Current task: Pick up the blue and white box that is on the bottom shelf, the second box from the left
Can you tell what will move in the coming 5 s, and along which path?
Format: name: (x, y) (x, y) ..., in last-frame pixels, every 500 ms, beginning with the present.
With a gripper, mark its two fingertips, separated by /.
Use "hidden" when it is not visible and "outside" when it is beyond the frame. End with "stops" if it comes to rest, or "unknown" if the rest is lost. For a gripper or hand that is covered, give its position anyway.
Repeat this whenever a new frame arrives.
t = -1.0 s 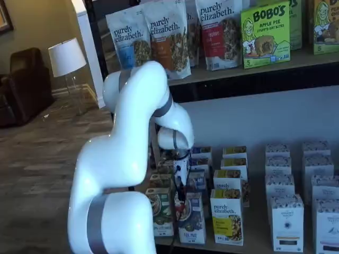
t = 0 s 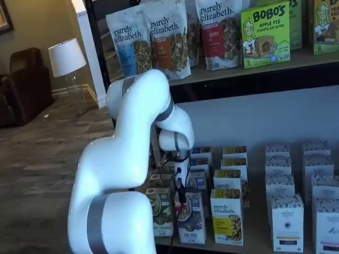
gripper: (183, 200)/(187, 186) (184, 203)/(188, 189) (185, 204)/(189, 190) (185, 207)/(189, 194) (185, 209)/(188, 196) (186, 209)/(190, 197) (187, 209)/(190, 197) (186, 209)/(189, 198) (186, 210)/(189, 200) stops

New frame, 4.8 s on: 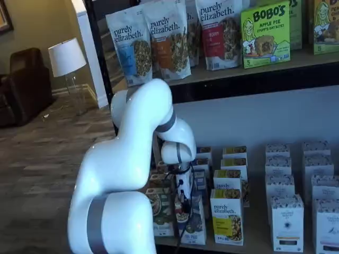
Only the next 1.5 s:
blue and white box: (191, 219) (188, 218) (185, 218) (182, 217)
gripper: (187, 209)/(189, 202) (186, 209)/(188, 201) (183, 208)/(185, 200) (177, 206)/(179, 198)

